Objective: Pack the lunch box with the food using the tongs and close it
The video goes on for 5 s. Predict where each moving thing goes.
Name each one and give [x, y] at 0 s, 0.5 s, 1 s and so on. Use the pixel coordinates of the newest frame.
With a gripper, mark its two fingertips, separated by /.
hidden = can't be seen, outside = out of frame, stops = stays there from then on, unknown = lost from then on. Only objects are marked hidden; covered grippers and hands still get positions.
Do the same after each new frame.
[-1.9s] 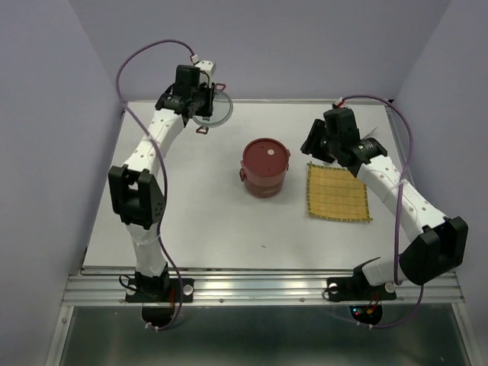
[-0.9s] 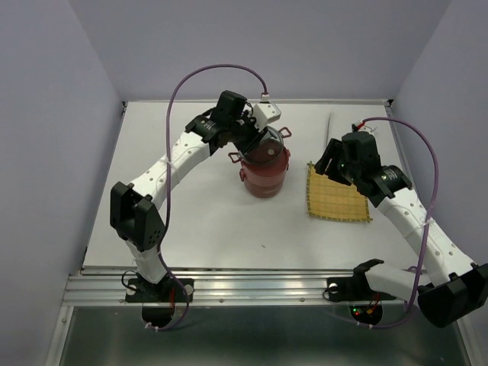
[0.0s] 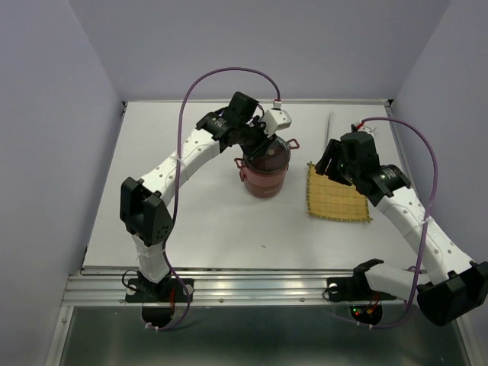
robot's left gripper: [262, 149]/[265, 154] [261, 148]/[264, 153] [259, 149]/[262, 154] [257, 152]/[260, 157] [263, 148]/[266, 153] [260, 149]/[263, 154] [259, 150]/[261, 155] [259, 150]/[262, 155] [259, 149]/[262, 154] [252, 146]/[261, 158] [246, 140]/[260, 157]
robot's right gripper: [317, 166]/[332, 171] [317, 166]/[332, 172] [317, 166]/[332, 172] [317, 166]/[332, 172] [317, 166]/[333, 172] [317, 166]/[332, 172] [317, 166]/[332, 172] [317, 166]/[332, 172] [317, 166]/[332, 172] [317, 166]/[332, 172] [315, 162]/[320, 163]

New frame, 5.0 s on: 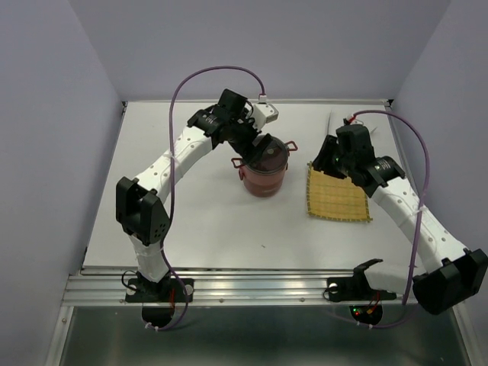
clear lid with red latches: [265, 155] [265, 155] [265, 155] [265, 155] [265, 153] [265, 153] [265, 153] [265, 153] [266, 159] [268, 187] [271, 219]
robot's left gripper: [246, 141]/[260, 158] [221, 129]/[221, 129] [235, 154]/[235, 154] [238, 159]/[238, 159] [239, 165]/[239, 165] [239, 164]/[239, 164] [236, 162]/[236, 162] [233, 157]/[233, 157] stops
robot's right gripper: [314, 163]/[323, 165] [298, 140]/[298, 140] [294, 140]/[294, 140] [292, 146]/[292, 146] [291, 146]/[291, 146] [292, 148]/[292, 148] [297, 141]/[297, 141] [272, 127]/[272, 127] [262, 139]/[262, 139] [265, 145]/[265, 145] [263, 123]/[269, 122]

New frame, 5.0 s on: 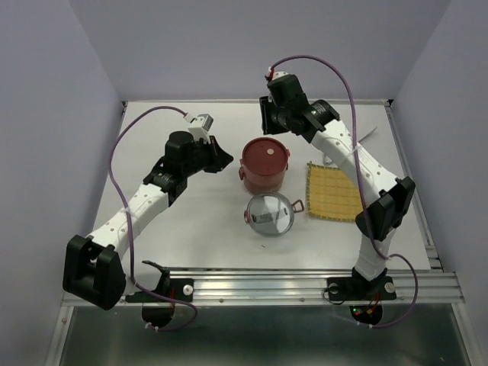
clear lid with red latches: [271, 213] [271, 249] [267, 269] [266, 273] [264, 273] [262, 272] [259, 234] [269, 186] [261, 184] [253, 184] [249, 175]
robot's left gripper: [232, 157]/[232, 157] [230, 161]/[230, 161] [230, 168]/[230, 168] [232, 170]/[232, 170] [234, 170]/[234, 170] [234, 170]/[234, 170] [230, 169]/[230, 169] [207, 144]/[223, 144] [229, 165]/[237, 169] [235, 170]/[239, 177] [237, 171]/[237, 172]
robot's right gripper: [264, 126]/[272, 125] [279, 199]/[292, 194] [282, 245]/[300, 238] [282, 257]/[298, 252] [274, 264]/[288, 262] [275, 261]/[277, 261] [273, 226]/[276, 225] [288, 172]/[292, 172] [282, 174]/[286, 173] [269, 171]/[272, 170] [265, 170]/[269, 169]

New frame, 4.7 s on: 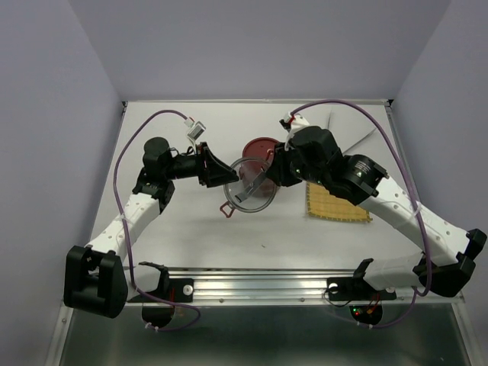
clear lid with red latches: [250, 185] [248, 170] [200, 139] [165, 133] [169, 147] [178, 164] [184, 175] stops
robot's left gripper: [236, 172]/[239, 176] [237, 170]/[237, 171] [179, 116]/[183, 116] [142, 132]/[147, 132] [163, 143]/[166, 144] [178, 162]/[181, 163] [184, 163]/[199, 169] [196, 155]/[214, 159] [173, 154]/[192, 148] [175, 174]/[189, 166] [180, 173]/[188, 168]
robot's right gripper: [267, 171]/[270, 170] [257, 171]/[281, 164] [277, 160]/[306, 157] [271, 169]/[300, 166] [271, 172]/[300, 170] [274, 175]/[303, 173] [274, 175]/[303, 174] [275, 177]/[303, 175] [274, 179]/[302, 177] [271, 182]/[299, 179] [270, 182]/[298, 179]

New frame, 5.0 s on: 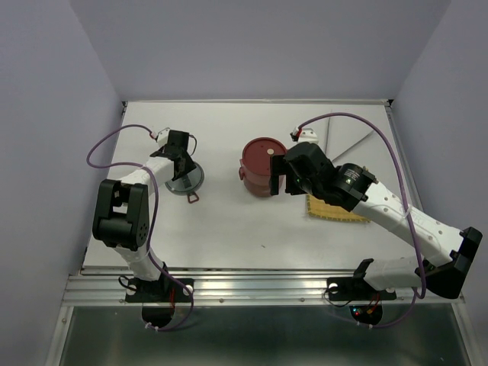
clear lid with red latches: [185, 178] [185, 177] [195, 126] [239, 112] [265, 136] [263, 147] [265, 150] [267, 154] stops
robot's left gripper: [179, 173]/[188, 168] [181, 171]/[187, 169] [190, 122]/[197, 122] [236, 107]/[241, 112] [264, 129]/[265, 135] [264, 139]/[266, 144] [265, 141]/[268, 146] [268, 145]/[270, 150] stops
robot's right gripper: [270, 182]/[298, 179] [269, 182]/[297, 179] [305, 158]/[331, 163] [318, 153]/[343, 160] [317, 160]/[341, 168] [317, 160]/[342, 168] [318, 162]/[342, 170] stops

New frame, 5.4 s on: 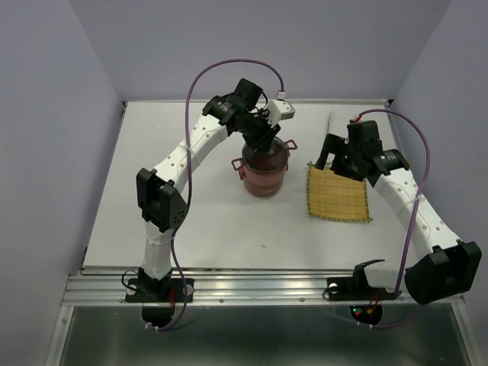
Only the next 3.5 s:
robot's left gripper: [266, 146]/[268, 151] [265, 148]/[268, 153] [265, 148]/[267, 153] [260, 138]/[269, 156] [242, 127]/[259, 143] [200, 157]/[220, 151] stops
robot's right gripper: [318, 165]/[342, 172] [316, 165]/[341, 172] [300, 155]/[319, 163] [294, 147]/[304, 151] [294, 141]/[305, 145] [291, 122]/[307, 113] [270, 146]/[276, 128] [260, 158]/[264, 141]

